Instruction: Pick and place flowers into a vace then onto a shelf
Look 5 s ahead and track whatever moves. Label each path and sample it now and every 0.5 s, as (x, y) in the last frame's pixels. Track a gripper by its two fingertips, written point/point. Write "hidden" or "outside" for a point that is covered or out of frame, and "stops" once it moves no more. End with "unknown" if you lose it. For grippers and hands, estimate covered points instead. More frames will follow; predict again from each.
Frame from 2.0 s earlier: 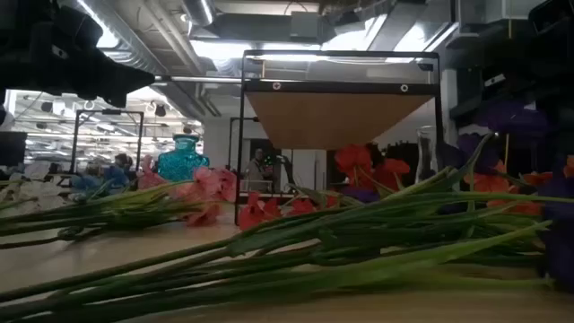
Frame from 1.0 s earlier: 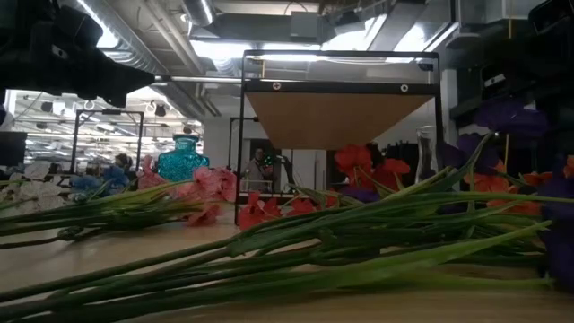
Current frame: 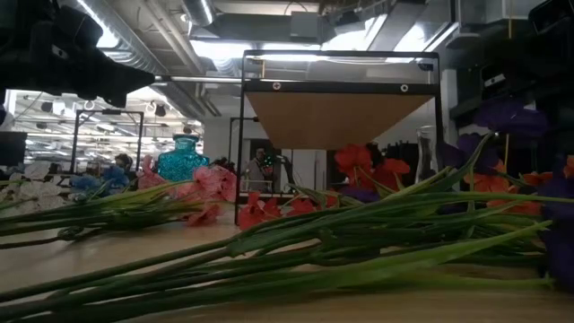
robot's left gripper: (153, 81)/(153, 81) (153, 81)/(153, 81) (153, 81)/(153, 81) (153, 81)/(153, 81) (154, 81)/(153, 81) (154, 81)/(154, 81) (160, 83)/(160, 83) (169, 74)/(169, 74) (196, 68)/(196, 68) (179, 72)/(179, 72) (162, 76)/(162, 76)
robot's right gripper: (486, 51)/(483, 52) (486, 51)/(483, 52) (486, 51)/(483, 52) (487, 51)/(483, 52) (486, 51)/(483, 52) (486, 51)/(483, 53) (471, 68)/(469, 69) (460, 54)/(459, 55) (444, 46)/(443, 46) (423, 41)/(423, 42) (417, 38)/(416, 39)

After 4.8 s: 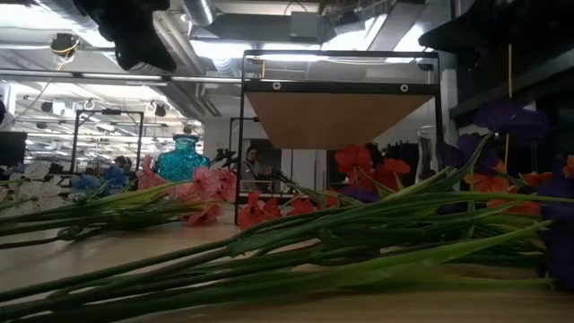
pink flower bunch: (148, 205) (148, 205) (148, 205) (148, 205) (148, 205) (148, 206) (147, 210) (144, 211) (159, 140) (165, 61) (123, 31)
white flower bunch: (30, 192) (30, 192) (30, 192) (30, 192) (30, 192) (30, 192) (30, 192) (26, 194) (22, 200) (20, 206) (20, 208)
robot's left gripper: (173, 70)/(173, 70) (152, 69)/(152, 69) (148, 58)/(148, 58) (142, 104)/(141, 103) (141, 131)/(145, 123) (121, 191)/(128, 185) (116, 231)/(123, 233) (115, 237)/(120, 237) (122, 160)/(122, 160) (143, 50)/(143, 49) outside

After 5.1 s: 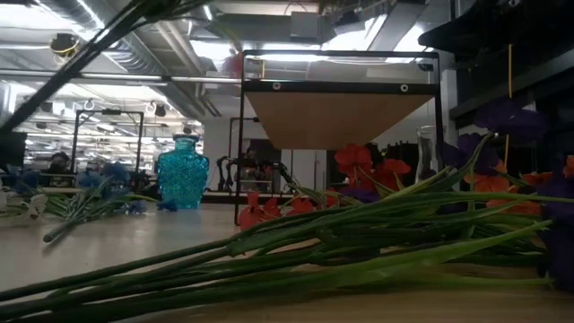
pink flower bunch: (121, 34) (181, 36) (182, 40) (196, 40) (195, 43) (205, 45) (217, 51) (215, 56) (214, 62) (215, 65) (222, 66)
robot's left gripper: outside outside outside outside (199, 3)/(199, 3) (210, 31)/(210, 31) (217, 56)/(217, 56) (213, 53)/(213, 53) (209, 68)/(209, 68) (208, 75)/(209, 74) (207, 79)/(209, 79)

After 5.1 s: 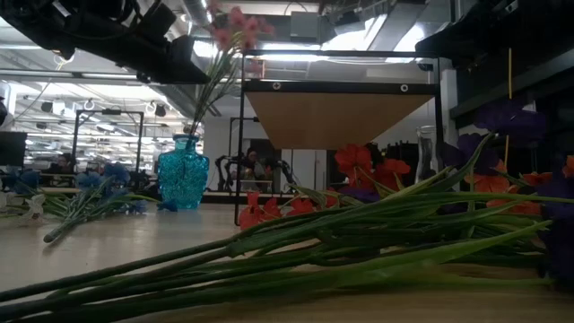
robot's left gripper: (206, 80)/(209, 80) (205, 79)/(208, 79) (194, 78)/(198, 78) (192, 77)/(193, 75) (196, 67)/(197, 65) (196, 63)/(199, 61) (138, 101)/(141, 99) (12, 96)/(18, 94) outside outside outside
robot's right gripper: (414, 48)/(413, 49) (414, 48)/(413, 49) (413, 47)/(413, 47) (413, 47)/(413, 47) (413, 47)/(413, 47) (415, 53)/(414, 53) (416, 59)/(416, 60) (418, 67)/(418, 67) stops

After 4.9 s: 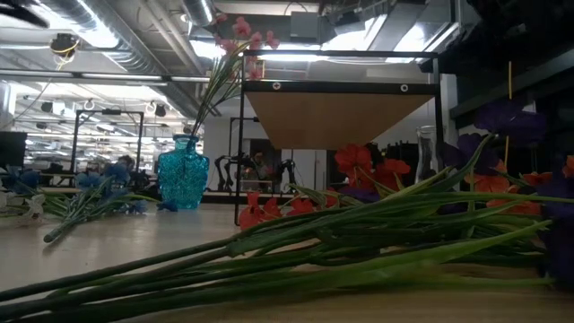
white flower bunch: (20, 208) (20, 208) (20, 208) (21, 205) (45, 162) (97, 76) (134, 55) (161, 47) (132, 62) (103, 67) hidden
blue flower bunch: (92, 200) (92, 200) (92, 200) (93, 200) (105, 202) (144, 204) (170, 202) (187, 199) (197, 205) (193, 205) (170, 203)
robot's left gripper: outside outside outside outside outside outside outside outside (12, 6)/(12, 6) outside outside

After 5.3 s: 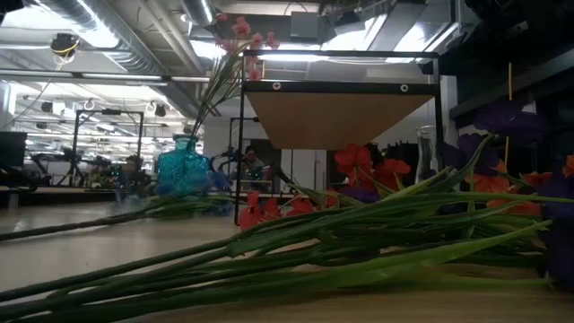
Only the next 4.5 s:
white flower bunch: hidden (51, 17) (116, 34) (138, 38) (162, 39) (180, 33) (197, 33) (205, 39) (212, 46) (218, 52)
robot's left gripper: outside outside (119, 26)/(119, 26) (127, 28)/(127, 28) (164, 5)/(164, 4) (182, 12)/(182, 12) (192, 24)/(192, 24) (200, 46)/(200, 46) (203, 53)/(203, 53) (208, 69)/(208, 69)
robot's right gripper: (420, 71)/(419, 71) (420, 70)/(419, 71) (418, 63)/(417, 63) (416, 55)/(415, 55) (415, 56)/(415, 57) (412, 62)/(412, 63) stops

